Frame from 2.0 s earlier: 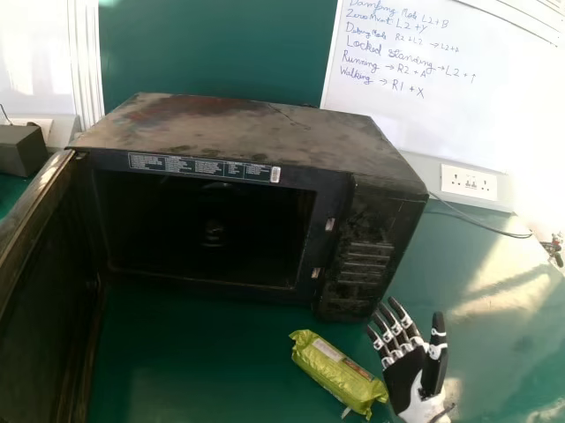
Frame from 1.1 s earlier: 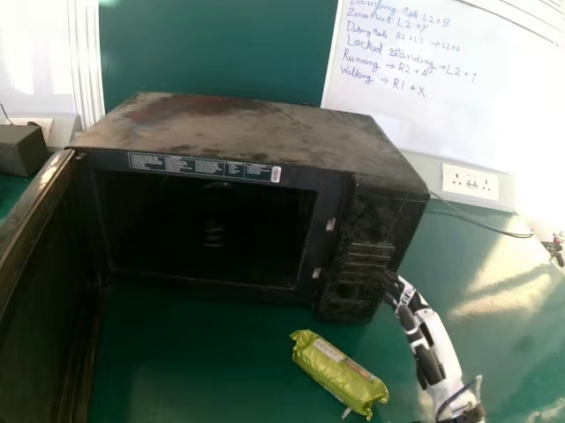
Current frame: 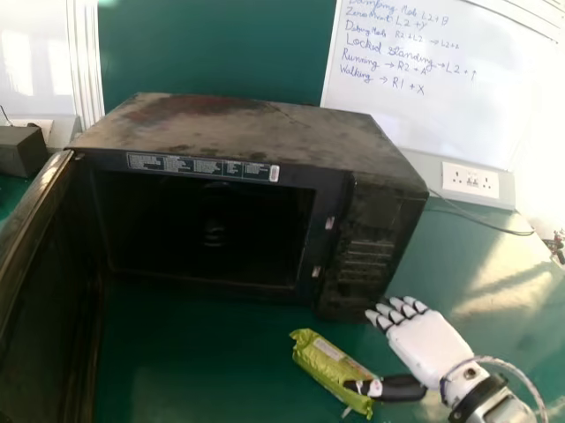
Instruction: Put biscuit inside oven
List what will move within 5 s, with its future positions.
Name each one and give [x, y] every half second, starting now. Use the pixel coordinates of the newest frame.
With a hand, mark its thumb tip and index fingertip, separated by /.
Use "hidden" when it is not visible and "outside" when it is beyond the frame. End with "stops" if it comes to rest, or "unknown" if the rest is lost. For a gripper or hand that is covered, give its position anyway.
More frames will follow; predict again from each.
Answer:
green biscuit packet: [336, 371] [334, 365] [322, 360] [322, 361] [322, 363] [322, 363] [322, 363] [313, 354] [311, 348] [317, 336] [313, 338]
black microwave oven door: [42, 304] [43, 306] [48, 308] [53, 312] stops
right robot hand: [344, 384]/[366, 313] [346, 380]/[372, 323] [331, 388]/[358, 330] [326, 390]/[352, 330] [323, 400]/[347, 337] [312, 406]/[335, 340] [311, 408]/[334, 344] [304, 386]/[329, 325] [303, 372]/[328, 320] [310, 352]/[337, 325] [308, 354]/[334, 330]

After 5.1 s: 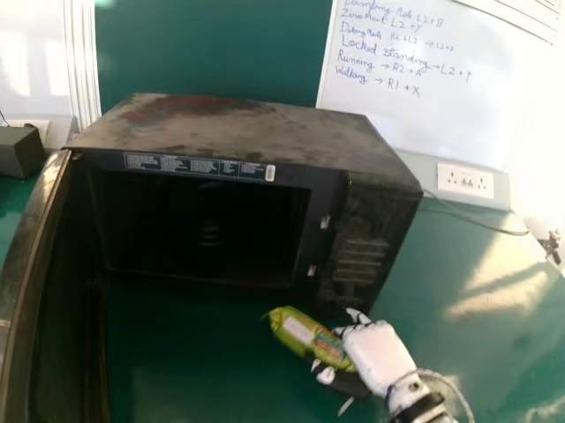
green biscuit packet: [312, 339] [287, 336] [268, 327] [248, 308] [227, 289] [217, 261] [215, 231] [222, 217] [230, 213] [233, 214] [236, 215]
right robot hand: [307, 355]/[333, 331] [280, 354]/[308, 326] [260, 347]/[289, 317] [239, 327]/[267, 299] [217, 307]/[246, 281] [209, 277]/[237, 254] [209, 246]/[237, 226] [215, 229]/[245, 213] [222, 225]/[252, 210] [225, 226]/[254, 211] [228, 227]/[257, 211]

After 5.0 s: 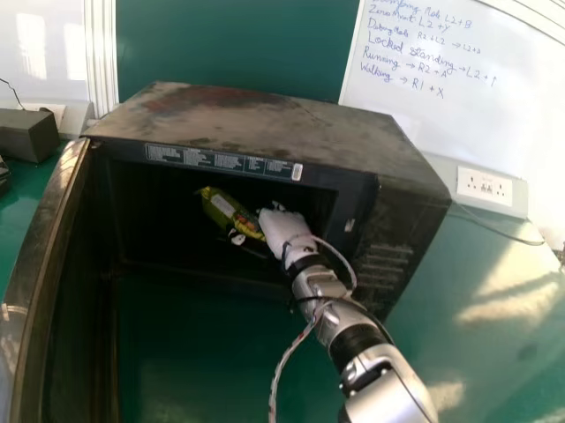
green biscuit packet: [236, 215] [221, 238] [221, 238] [221, 238] [221, 239] [221, 240] [212, 241] stops
right robot hand: [228, 227]/[257, 211] [219, 233]/[252, 204] [217, 232]/[251, 199] [216, 237]/[248, 199] [230, 262]/[255, 210] [245, 287]/[263, 222] [275, 330]/[292, 255] [330, 341]/[318, 271] [463, 304]/[407, 288] [483, 309]/[428, 303] [487, 312]/[434, 308]

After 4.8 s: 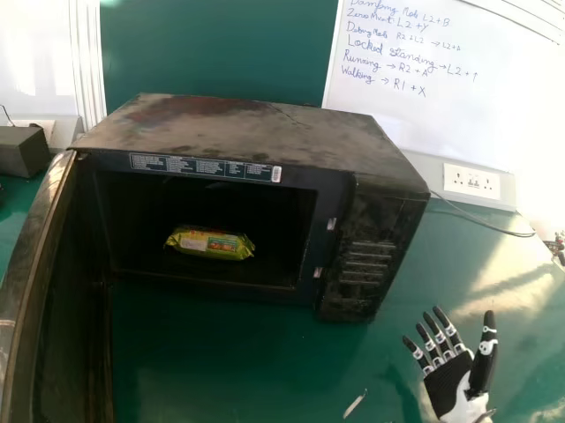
black microwave oven door: [55, 313] [65, 314] [75, 316] [91, 317] [114, 316] [141, 309] [172, 294] [197, 269] [207, 250] [210, 233] [214, 228]
left robot hand: outside outside [0, 421]/[30, 342] [7, 421]/[59, 321] [26, 421]/[80, 304] [60, 402]/[103, 284] [88, 373]/[131, 265] [126, 356]/[166, 262] [160, 342]/[199, 262] [182, 310]/[215, 243] [199, 290]/[228, 231]
right robot hand: [489, 311]/[436, 307] [484, 313]/[432, 310] [478, 314]/[428, 311] [475, 313]/[426, 311] [471, 314]/[423, 312] [470, 315]/[421, 313] [468, 316]/[419, 314] [466, 318]/[416, 314] [462, 319]/[414, 315] [457, 321]/[413, 317] [454, 322]/[411, 317]

